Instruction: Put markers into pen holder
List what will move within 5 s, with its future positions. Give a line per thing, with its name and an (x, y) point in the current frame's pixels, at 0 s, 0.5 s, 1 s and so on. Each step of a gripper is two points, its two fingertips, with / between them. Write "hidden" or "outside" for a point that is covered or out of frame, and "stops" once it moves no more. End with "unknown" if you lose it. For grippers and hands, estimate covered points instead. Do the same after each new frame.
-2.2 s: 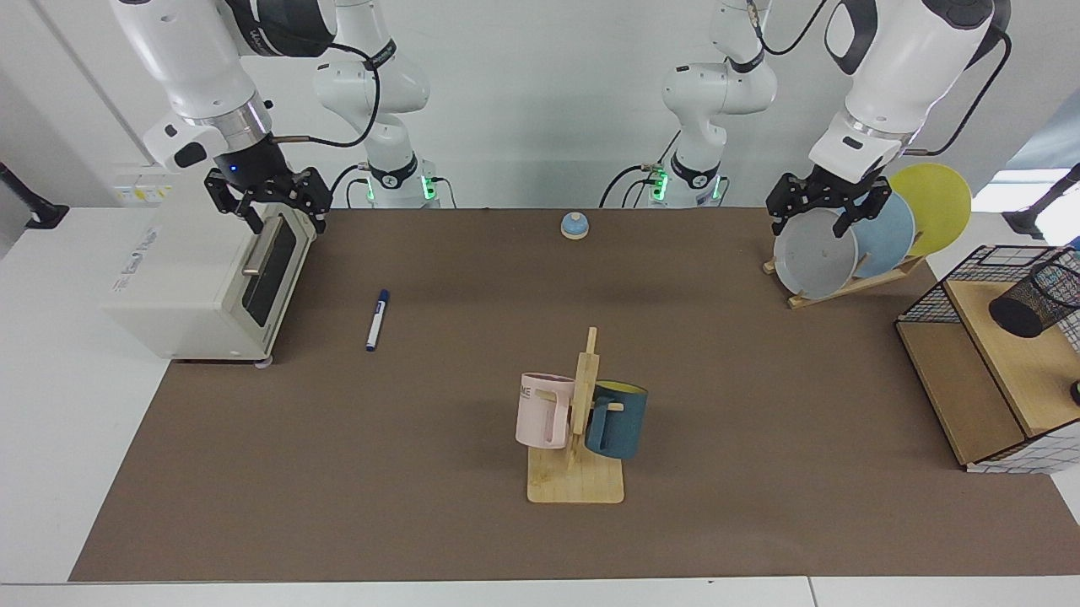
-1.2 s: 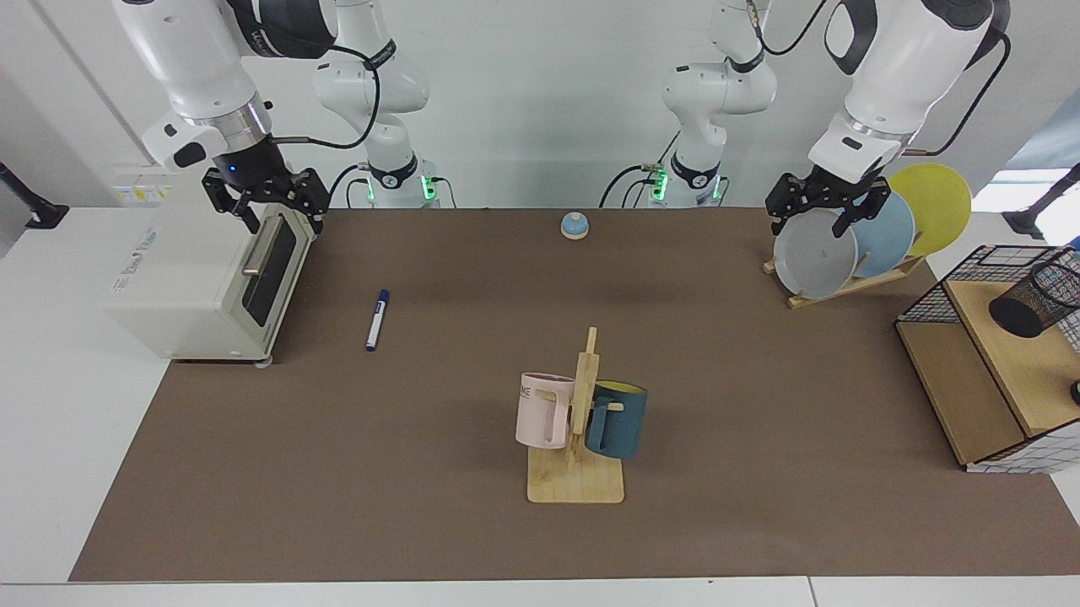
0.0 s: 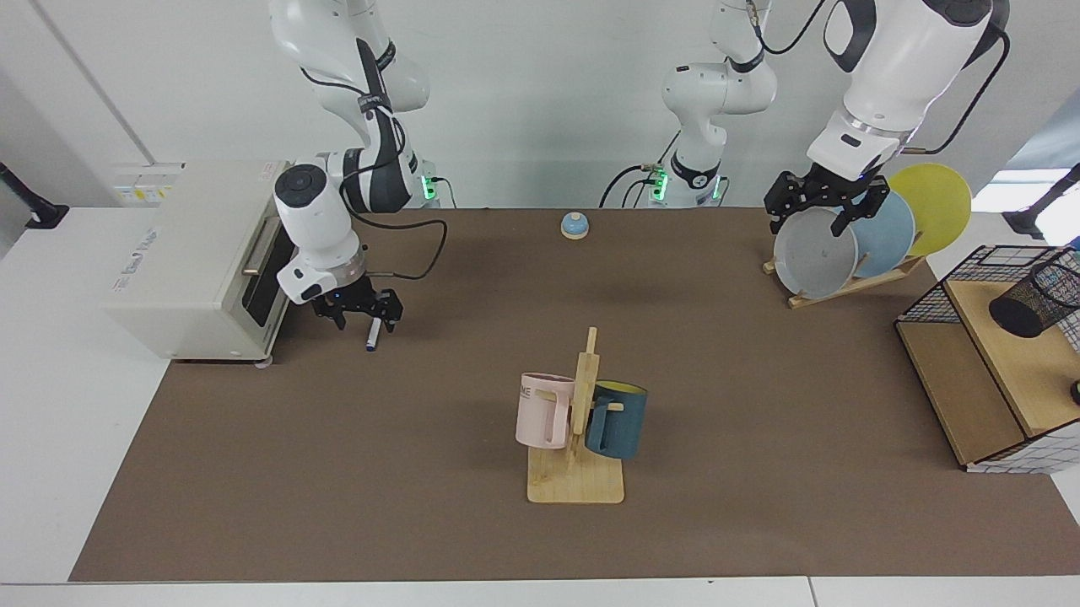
white marker with blue cap: (376, 320) (376, 320) (378, 320) (393, 310) (426, 287) (486, 256) (555, 232) (576, 224) (579, 223) (585, 227) (634, 247)
robot's left gripper: (773, 229)/(829, 231) (746, 218)/(803, 226) (725, 209)/(775, 236) (698, 208)/(729, 247) (684, 206)/(701, 247) (661, 202)/(675, 243) (638, 199)/(648, 239) (602, 201)/(612, 238) (587, 218)/(589, 226) (593, 220)/(595, 228) (660, 235)/(665, 243)
robot's right gripper: (342, 329)/(387, 330) (350, 340)/(393, 343) (360, 342)/(387, 344) (367, 342)/(375, 343) (396, 312)/(402, 316) (449, 273)/(452, 279) (522, 245)/(525, 252) (542, 236)/(544, 242) (544, 236)/(547, 242) (542, 231)/(549, 244) (454, 228)/(486, 251)

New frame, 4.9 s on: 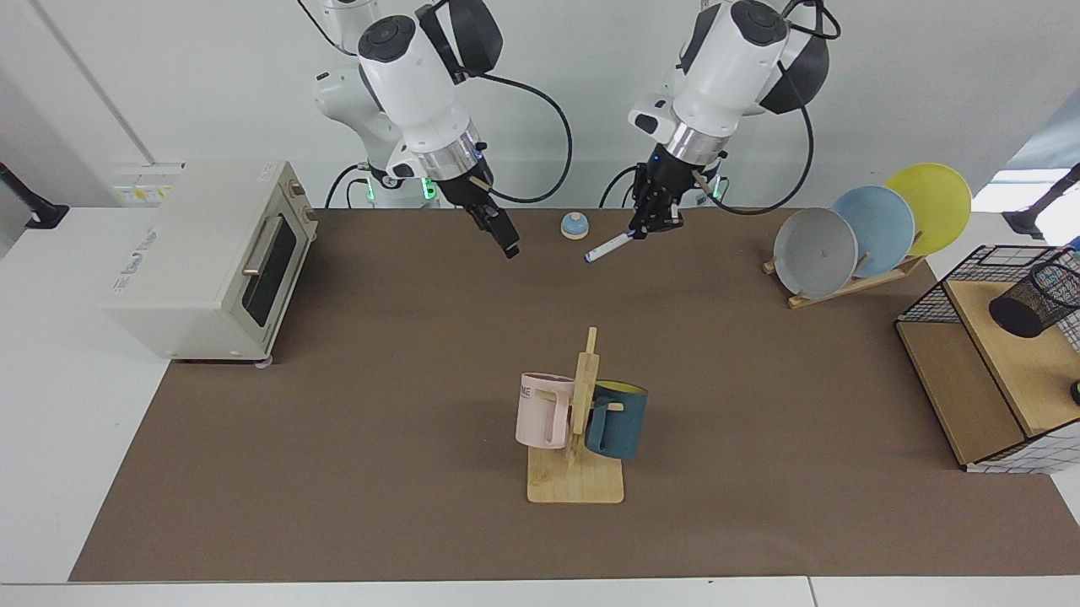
white marker with blue cap: (614, 243) (724, 266) (824, 247) (925, 231) (1017, 224) (1072, 219) hidden (1070, 270) (1054, 282) (1043, 302) (1043, 304)
robot's left gripper: (641, 232)/(644, 239) (737, 245)/(745, 252) (834, 223)/(843, 228) (943, 203)/(952, 210) (1046, 190)/(1056, 197) outside outside outside (1070, 244)/outside (967, 249)/(1012, 287) (829, 282)/(880, 309)
robot's right gripper: (475, 226)/(503, 251) (355, 231)/(402, 240) (242, 217)/(304, 215) (247, 224)/(309, 221) stops

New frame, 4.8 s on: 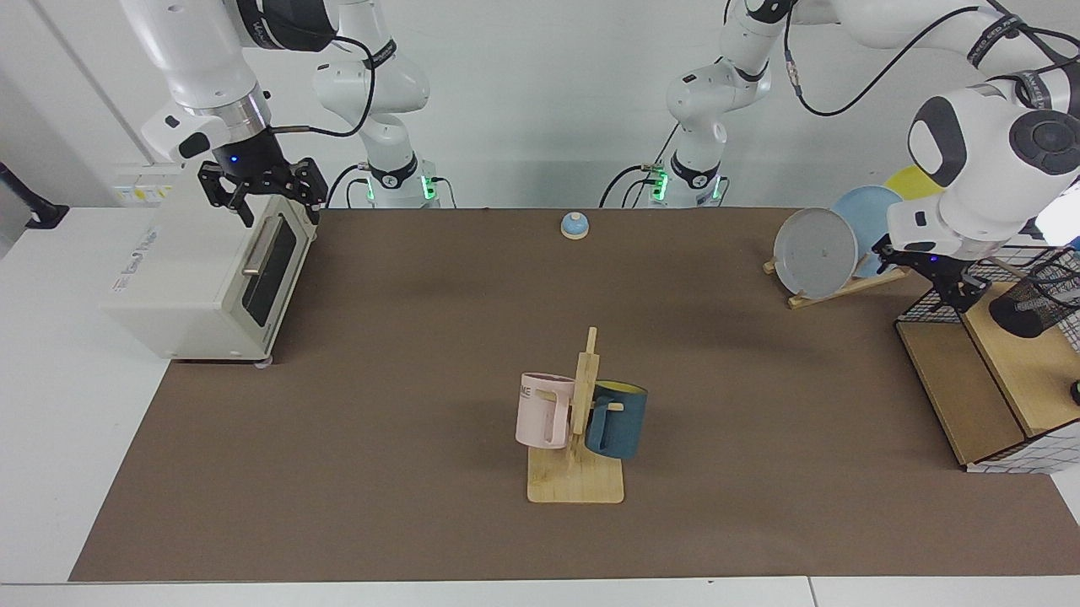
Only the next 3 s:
robot's left gripper: (873, 272)/(920, 305) (770, 295)/(825, 310) (772, 284)/(830, 287) (783, 258)/(843, 258) (789, 230)/(849, 228) (799, 215)/(855, 212) (812, 218)/(868, 215)

